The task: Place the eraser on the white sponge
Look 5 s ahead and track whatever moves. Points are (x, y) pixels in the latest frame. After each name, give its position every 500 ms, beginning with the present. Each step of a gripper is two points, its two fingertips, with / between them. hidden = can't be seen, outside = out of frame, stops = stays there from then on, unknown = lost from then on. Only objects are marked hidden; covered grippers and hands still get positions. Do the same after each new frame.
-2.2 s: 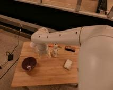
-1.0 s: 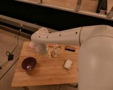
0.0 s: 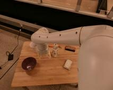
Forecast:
robot's right gripper: (40, 59)/(51, 58) (44, 59)/(55, 58) (51, 57)/(62, 57) (59, 57)/(69, 56) (63, 54)/(73, 54) (63, 53)/(73, 53) (65, 51)/(75, 52) (67, 49)/(77, 51) (68, 46)/(77, 47) (68, 45)/(77, 46) (69, 45)/(78, 46)

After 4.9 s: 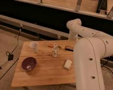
robot's right gripper: (69, 45)/(78, 46) (69, 45)/(78, 46) (69, 45)/(77, 46) (69, 45)/(77, 45) (69, 46)/(77, 46) (68, 47)/(76, 47) (68, 47)/(75, 46) (67, 48)/(75, 46) (68, 50)/(76, 48) (70, 53)/(77, 50) (68, 51)/(76, 50)

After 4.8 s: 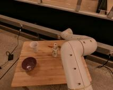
robot's right gripper: (68, 52)/(77, 50) (69, 50)/(77, 50) (71, 49)/(79, 51) (70, 50)/(78, 51) (70, 51)/(78, 51) (69, 51)/(77, 51) (69, 52)/(77, 52) (70, 52)/(76, 52) (72, 52)/(73, 52) (73, 51)/(73, 51) (75, 52)/(75, 52)

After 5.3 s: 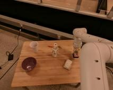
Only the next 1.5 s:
black eraser with orange label: (76, 54) (74, 58) (72, 61) (71, 64)
robot's right gripper: (75, 55)/(76, 55) (75, 59)/(76, 59) (72, 62)/(72, 62) (69, 63)/(70, 63)

